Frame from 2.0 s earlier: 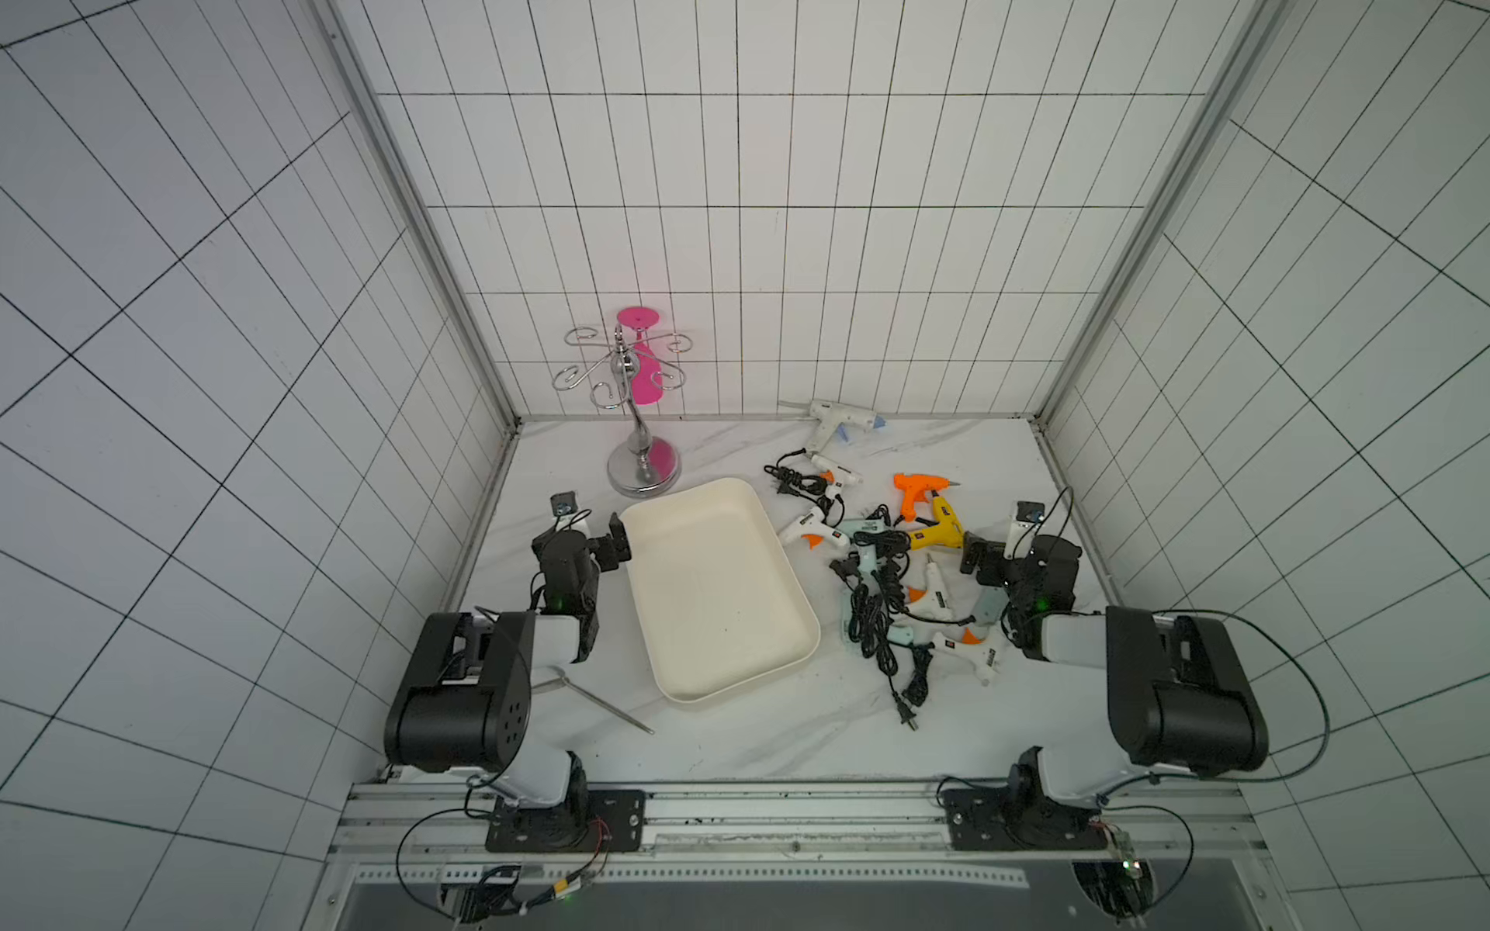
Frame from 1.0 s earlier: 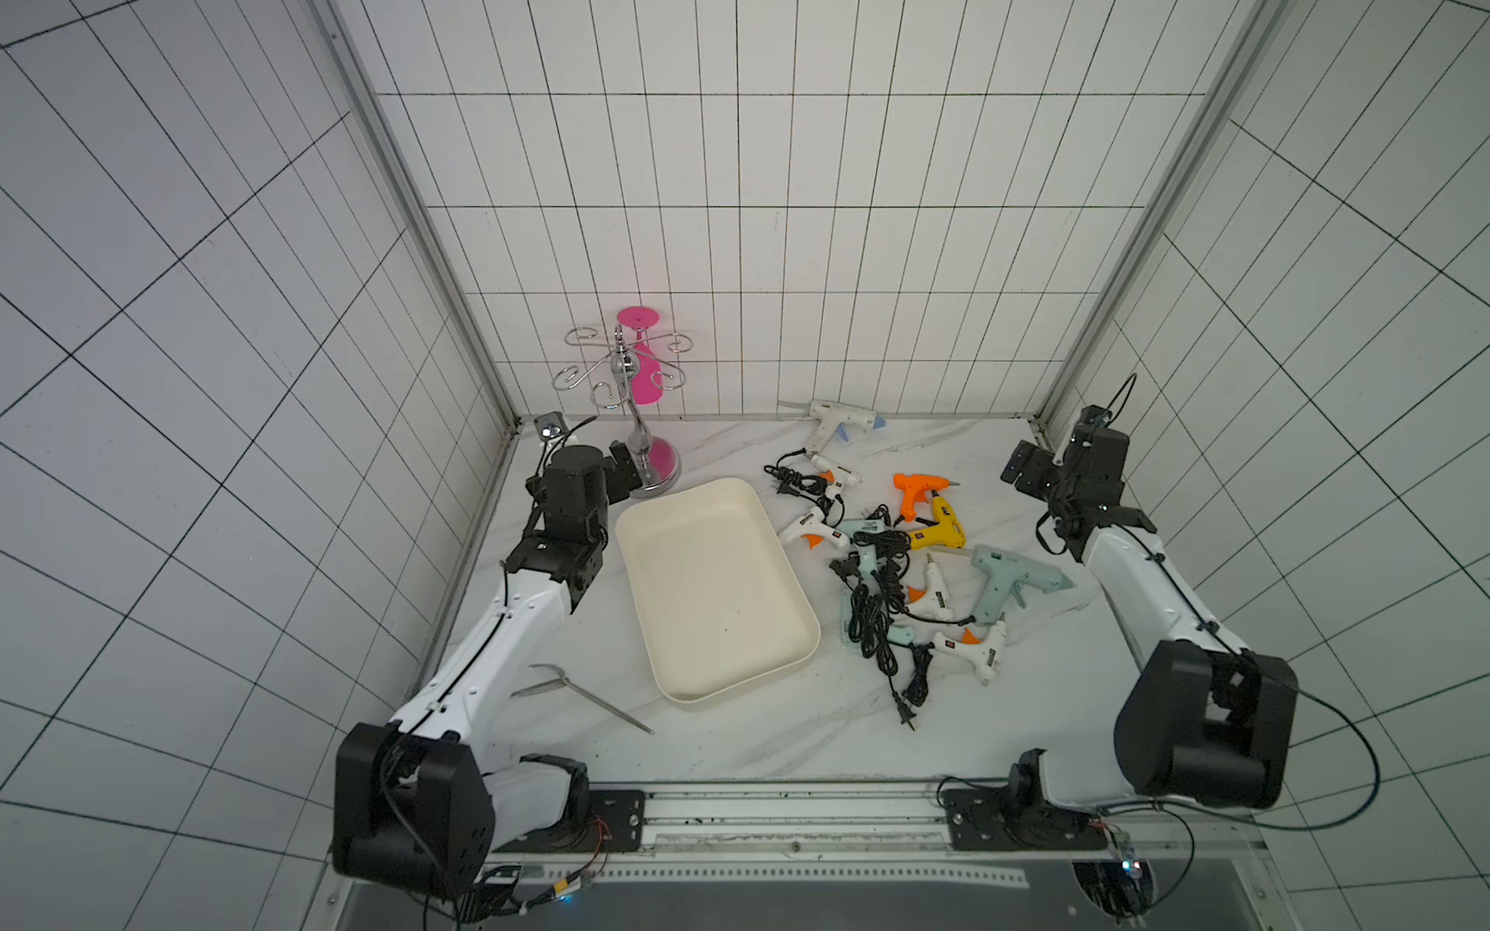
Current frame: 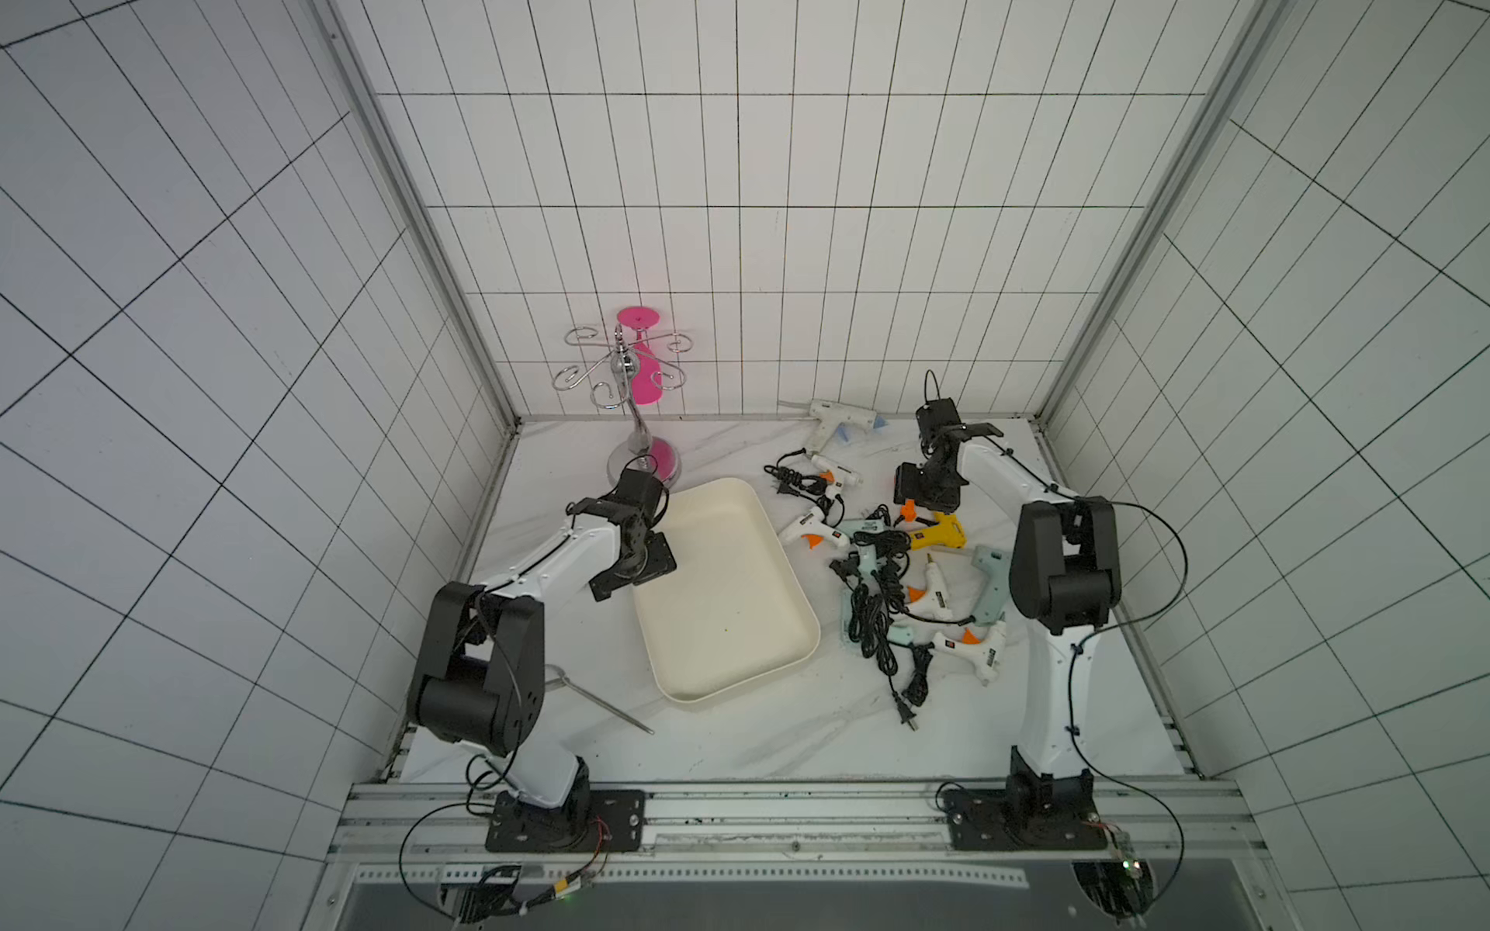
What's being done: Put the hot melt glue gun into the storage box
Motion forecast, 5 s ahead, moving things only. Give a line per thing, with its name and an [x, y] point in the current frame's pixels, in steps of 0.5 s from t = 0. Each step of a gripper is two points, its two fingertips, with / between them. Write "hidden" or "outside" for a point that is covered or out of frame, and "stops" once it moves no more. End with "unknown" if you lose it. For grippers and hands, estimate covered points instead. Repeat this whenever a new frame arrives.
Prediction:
orange glue gun: [920, 491] [917, 495] [919, 494] [904, 432] [842, 443] [813, 451] [812, 456] [752, 467] [717, 532] [704, 553] [702, 555]
robot's left gripper: [611, 588]/[658, 568] [634, 555]/[664, 552] [642, 515]/[694, 518] [704, 452]/[756, 445] [781, 451]/[825, 447] [796, 457]/[822, 450] [812, 443]/[819, 441] [718, 446]/[726, 443] [704, 529]/[713, 525] [667, 539]/[699, 530] [715, 546]/[746, 544]
robot's right gripper: [898, 500]/[929, 506] [898, 508]/[920, 512] [911, 502]/[923, 503] [893, 440]/[906, 439] [840, 476]/[853, 470] [820, 484]/[833, 477] [814, 486]/[836, 474] [880, 448]/[945, 432] [855, 500]/[913, 487] [840, 519]/[894, 510] [826, 541]/[868, 535]

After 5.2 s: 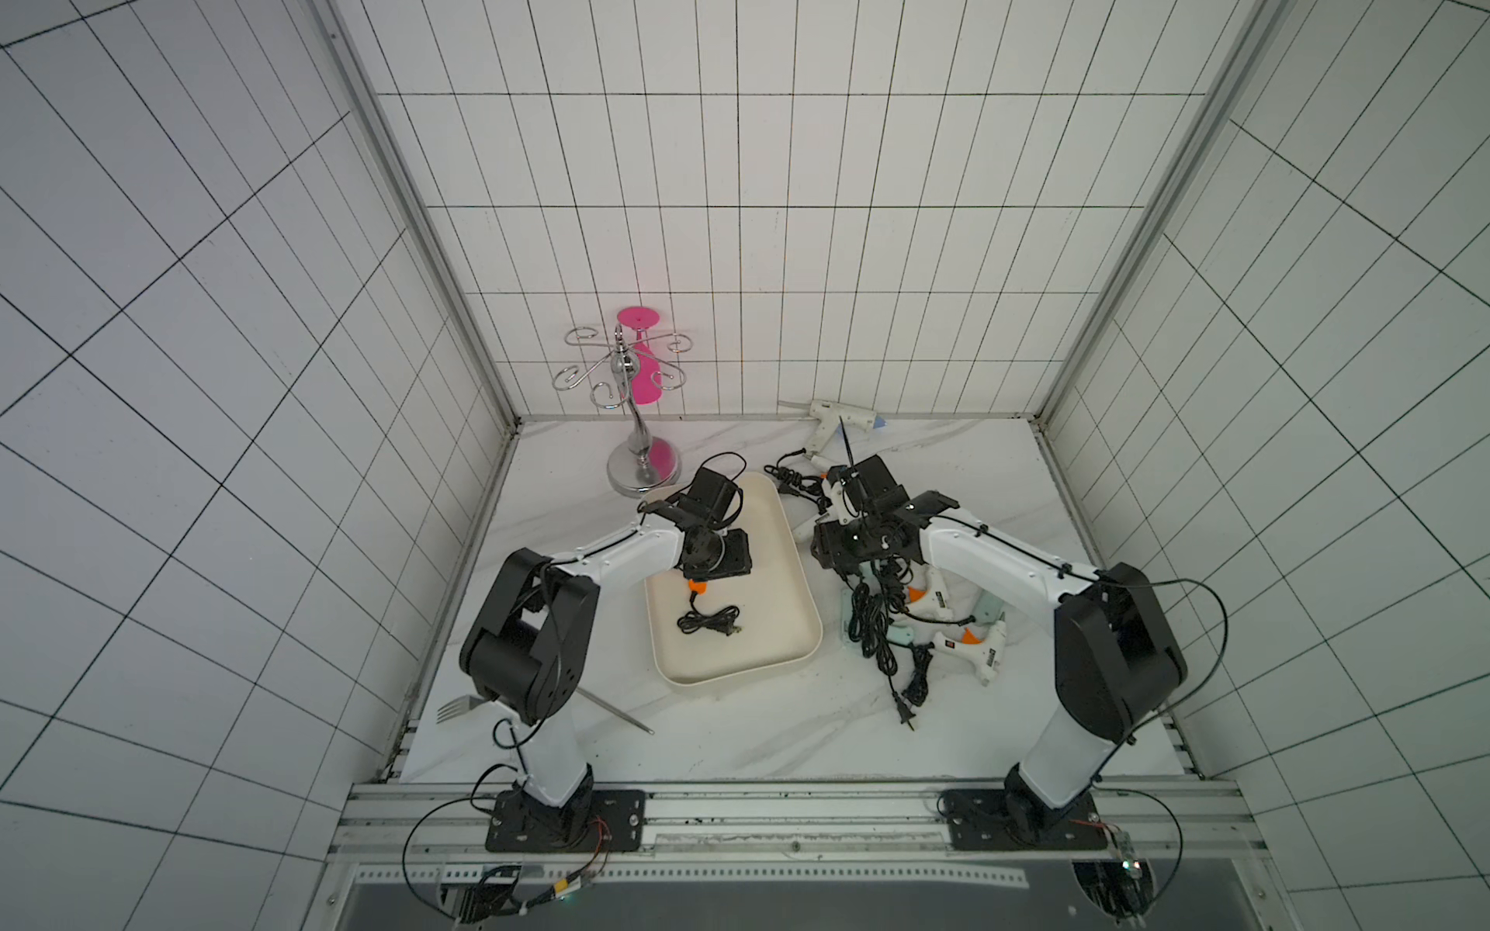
yellow glue gun: hidden [943, 523] [945, 531] [945, 531] [945, 531] [943, 532] [940, 533] [943, 527] [945, 496] [940, 440] [909, 457]
robot's left gripper: [723, 569]/[750, 565] [700, 561]/[724, 555] [689, 527]/[727, 525] [614, 575]/[653, 565] [646, 587]/[658, 587] [654, 580]/[664, 582] [642, 552]/[668, 556] [664, 528]/[702, 532] [721, 495]/[759, 501] [783, 463]/[814, 469] [863, 480]/[877, 483]
robot's right gripper: [812, 551]/[843, 546] [797, 573]/[819, 569] [856, 501]/[893, 492] [864, 519]/[901, 504] [905, 492]/[946, 496] [951, 512]/[988, 522] [937, 508]/[970, 516] [943, 512]/[962, 516] [951, 438]/[972, 438] [944, 409]/[968, 405] [894, 432]/[912, 422]

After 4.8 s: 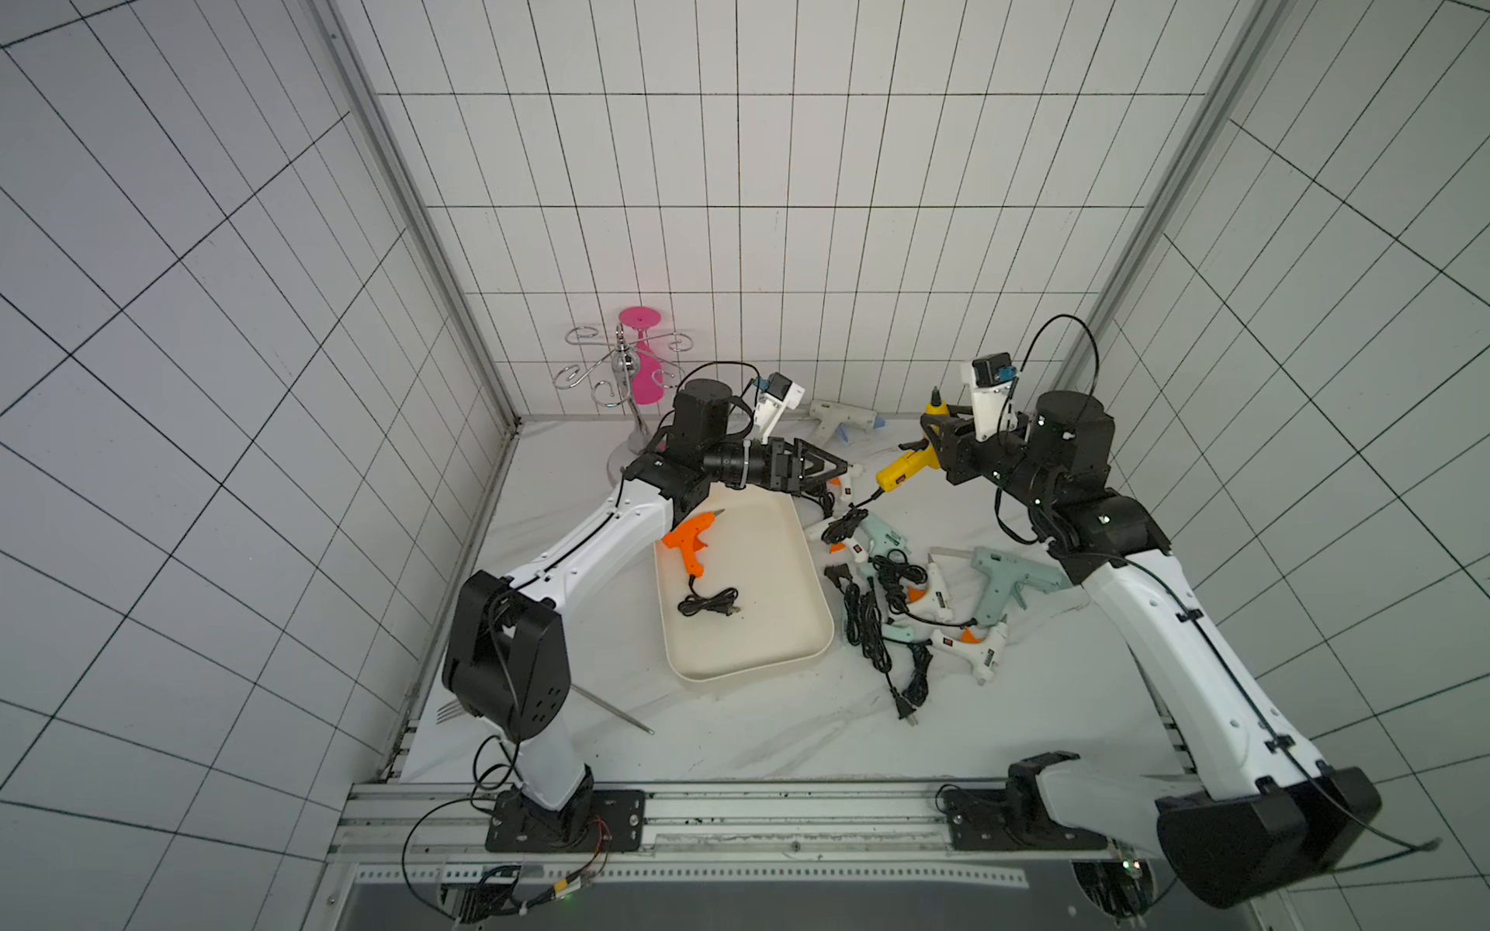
yellow glue gun: [920, 449] [896, 465] [887, 472] [863, 476] [766, 470] hidden hidden hidden [692, 538] stops
robot's left gripper: [826, 464]/[846, 468] [889, 498]/[897, 500] [894, 519]/[897, 519] [873, 519]/[879, 520] [730, 529]/[746, 529] [678, 569]/[693, 567] [660, 577]/[703, 564] [646, 549]/[697, 538] [638, 570]/[677, 566] [652, 559]/[653, 559] [636, 562]/[647, 562]
robot's right gripper: [922, 418]/[943, 411] [880, 444]/[897, 433] [890, 446]/[909, 433] [884, 456]/[934, 426] [907, 458]/[969, 446] [895, 494]/[950, 484] [902, 517]/[961, 511] [899, 515]/[957, 511] [882, 477]/[936, 475] [887, 481]/[936, 481] [862, 478]/[903, 476]

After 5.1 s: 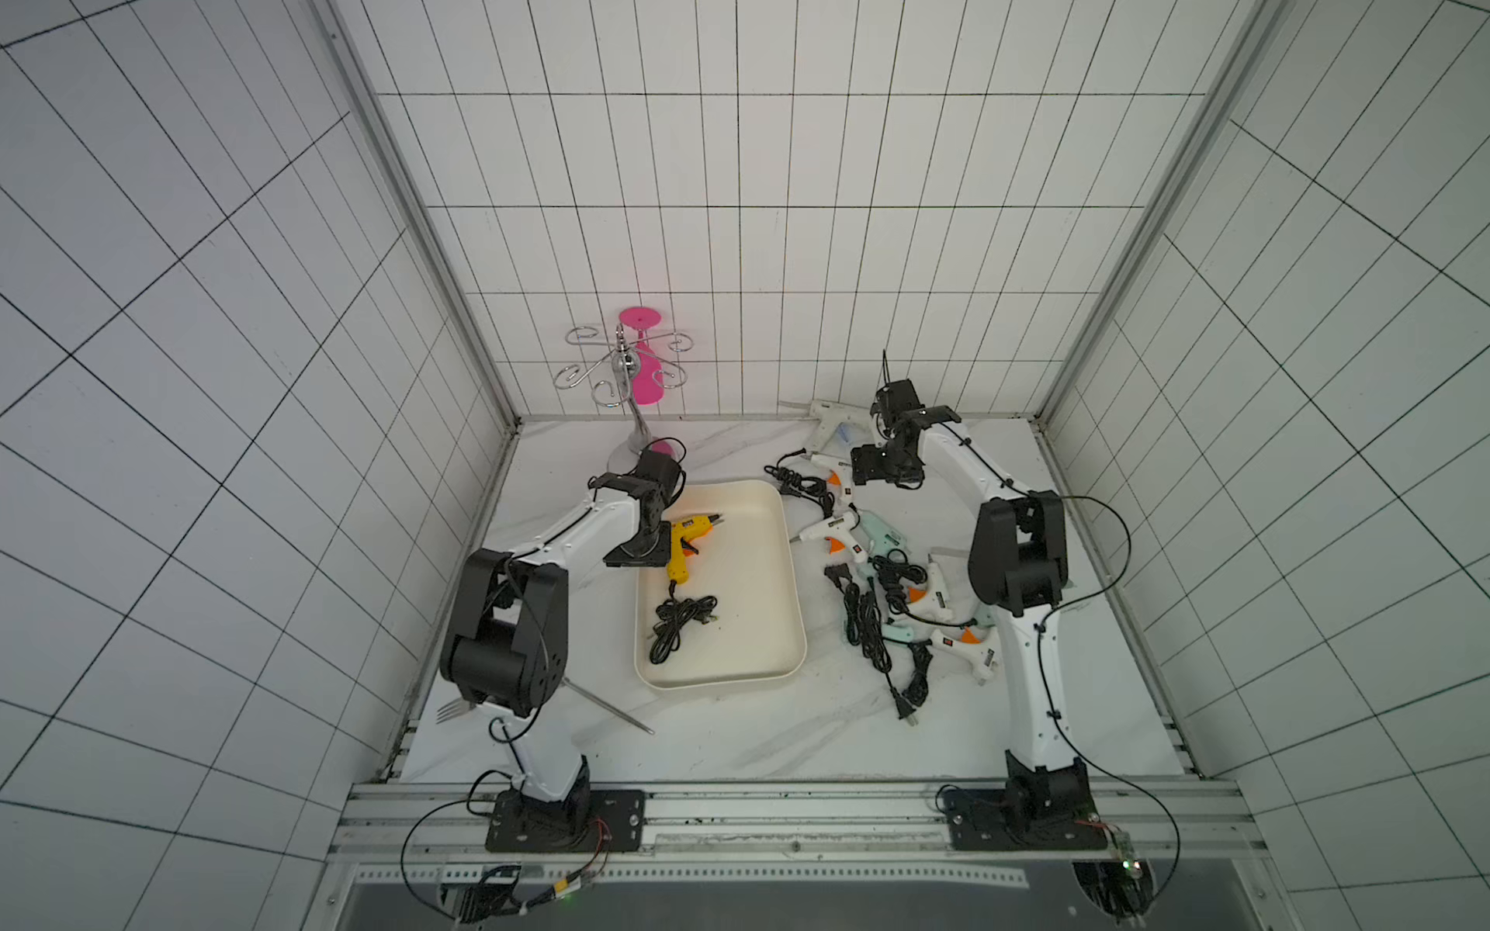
white glue gun with orange trigger: [841, 479] [841, 479] [850, 470] [889, 414] [880, 414] [875, 419] [865, 424] [856, 419] [838, 380] [748, 406] [733, 486]
robot's left gripper: [622, 559]/[649, 559] [610, 544]/[644, 540] [615, 532]/[650, 528] [676, 450]/[726, 448] [803, 430]/[841, 421] [829, 419]/[858, 405] [851, 405]/[857, 401] [842, 410]/[847, 405] [813, 385]/[818, 380] [723, 410]/[728, 405] [704, 492]/[711, 487]
robot's right gripper: [855, 477]/[895, 475] [842, 487]/[878, 484] [856, 491]/[866, 490] [899, 439]/[911, 437] [897, 438]/[909, 437] [881, 443]/[894, 441] [871, 450]/[884, 447] [857, 452]/[908, 443] [875, 412]/[923, 412] [866, 433]/[907, 438] [886, 452]/[934, 464]

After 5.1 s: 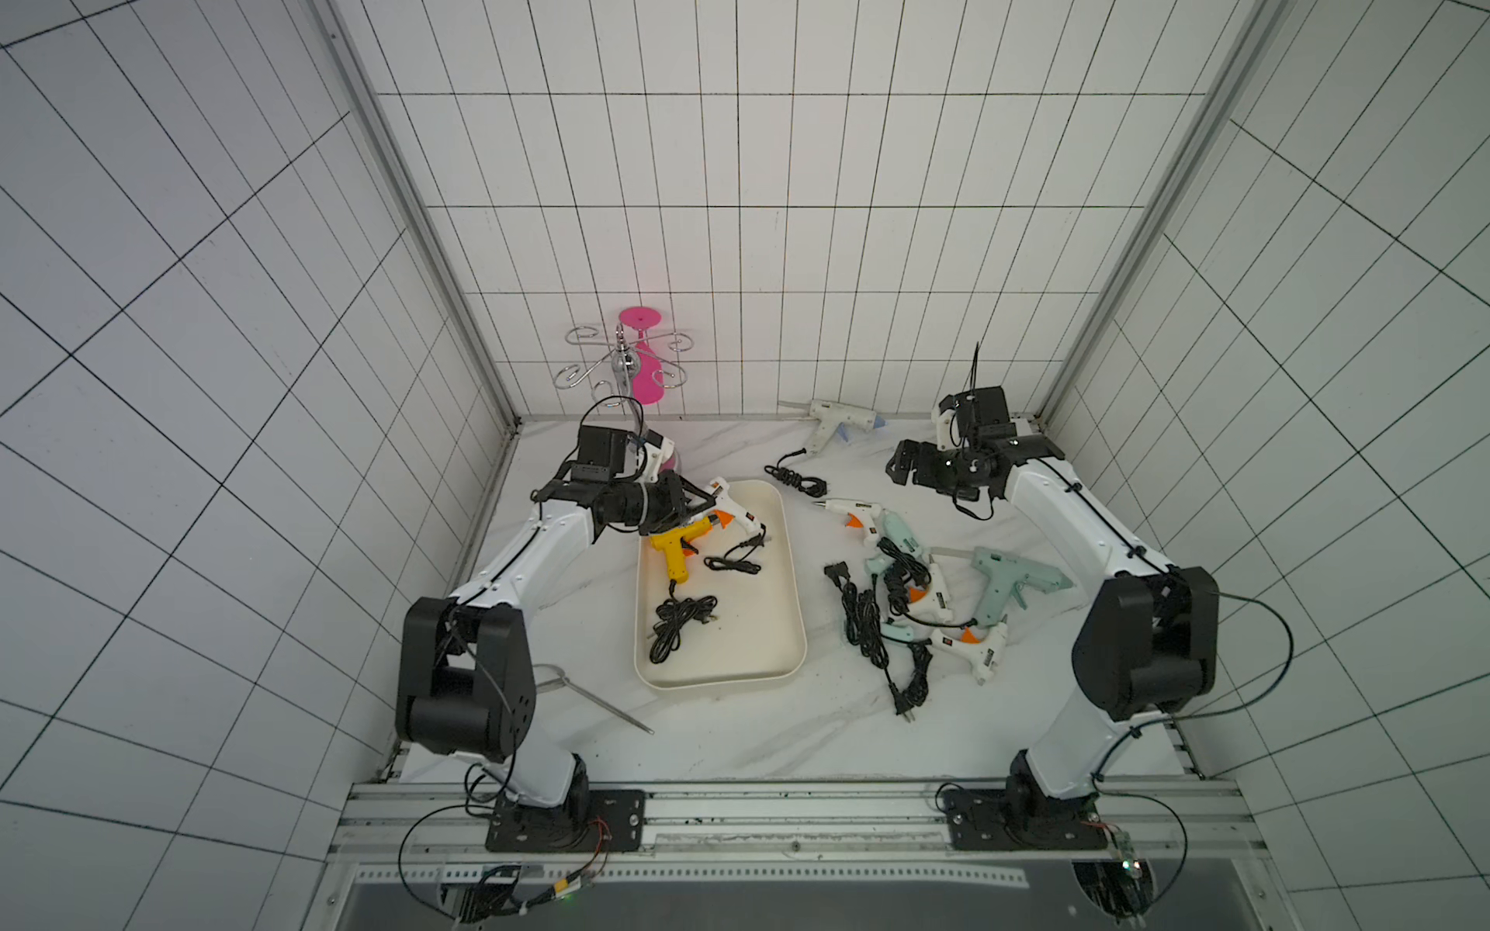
white glue gun with orange trigger: [729, 507] [750, 535] stops
white glue gun with orange trigger: [857, 517] [857, 517] [857, 517] [857, 517] [857, 517] [855, 519] [864, 503] [881, 475] [876, 477] [853, 483] [810, 498]
robot's left gripper: [708, 508]/[715, 503] [731, 532]/[739, 528] [703, 530]/[737, 519] [696, 493]/[734, 487] [702, 498]/[739, 492] [702, 512]/[738, 503] [725, 506]/[759, 493] [841, 487]/[866, 465] [853, 478]/[872, 459] [860, 465]/[865, 460] [767, 444]/[773, 440]
robot's right gripper: [890, 468]/[938, 481] [882, 516]/[923, 519] [863, 527]/[900, 525] [865, 527]/[894, 525] [866, 528]/[890, 522] [868, 534]/[885, 526] [890, 525]/[904, 520] [907, 496]/[924, 492] [894, 499]/[911, 495] [877, 509]/[907, 502] [894, 483]/[959, 476]

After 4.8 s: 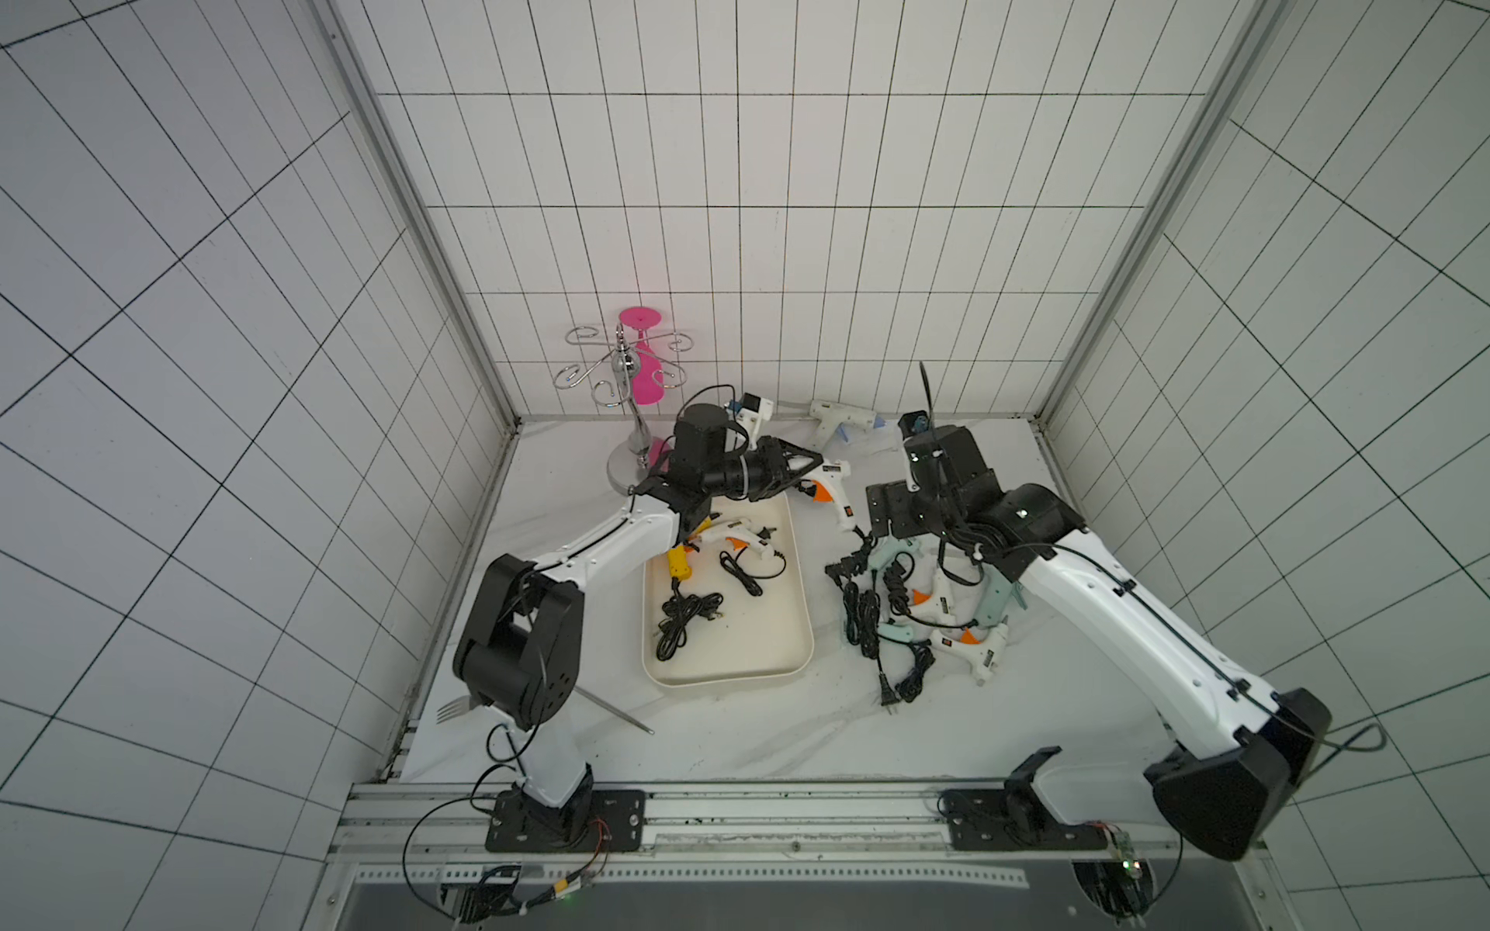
white glue gun with orange trigger: [827, 489] [786, 512] [745, 535] [750, 528] [745, 531] [743, 529] [743, 528] [743, 528] [743, 528] hidden hidden
white glue gun with orange trigger: [934, 596] [934, 596] [934, 596] [934, 596] [934, 596] [939, 600] hidden hidden hidden hidden [924, 468]
small mint glue gun: [892, 540] [892, 540] [892, 540] [892, 540] [892, 540] [892, 540] [894, 535] [896, 528] [899, 519] [882, 553] [866, 587]
robot's left gripper: [816, 464]/[821, 459] [732, 484]/[738, 480] [735, 520]/[741, 516] [735, 515]/[753, 502] [713, 524]/[745, 514] [717, 517]/[754, 518] [740, 503]/[776, 505] [804, 492]/[834, 506] [827, 504]/[856, 525] [854, 502]/[882, 532] [893, 492]/[916, 522]
robot's right gripper: [874, 499]/[936, 487] [899, 496]/[960, 496] [931, 557]/[988, 570] [929, 584]/[971, 596] [930, 585]/[963, 594] [937, 587]/[961, 593] [949, 584]/[966, 586] [950, 510]/[968, 503] [993, 468]/[1013, 462] [963, 436]/[985, 429] [919, 445]/[940, 435]

